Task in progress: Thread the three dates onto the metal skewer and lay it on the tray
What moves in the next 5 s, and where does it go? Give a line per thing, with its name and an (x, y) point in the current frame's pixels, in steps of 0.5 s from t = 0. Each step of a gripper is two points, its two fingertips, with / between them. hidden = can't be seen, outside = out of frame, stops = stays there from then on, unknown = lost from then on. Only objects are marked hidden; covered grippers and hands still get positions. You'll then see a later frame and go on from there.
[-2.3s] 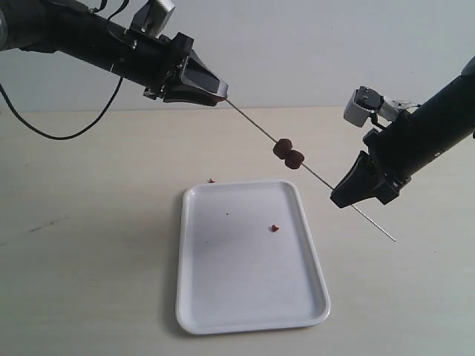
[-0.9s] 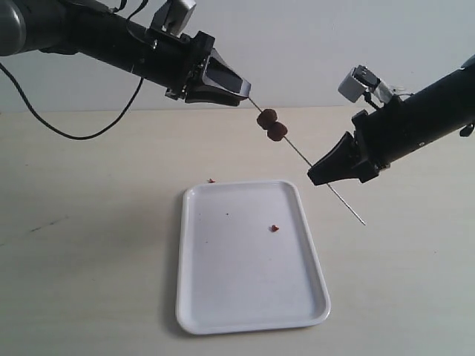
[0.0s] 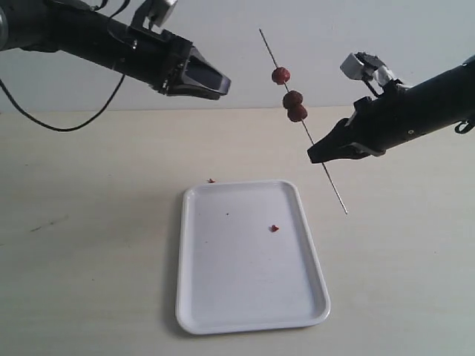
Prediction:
thin metal skewer: (304, 122) (254, 182) (265, 227) (248, 244) (243, 253) stops
dark red date: (297, 113) (245, 168) (260, 205) (245, 223) (243, 231) stops
dark red date: (292, 100) (240, 156) (259, 195) (244, 212) (243, 220) stops
round red date: (281, 76) (226, 133) (253, 175) (243, 192) (243, 202) stops
robot's left gripper: (221, 94)/(229, 88) (179, 74)/(179, 74) (152, 69)/(152, 69) (146, 45)/(146, 45) (157, 43)/(157, 43) outside outside outside outside outside outside
robot's right gripper: (307, 158)/(308, 158) (255, 215)/(256, 215) (256, 251)/(257, 252) (238, 267)/(239, 267) (229, 258)/(256, 264) (267, 143)/(297, 141) (373, 41)/(373, 41) outside outside outside outside

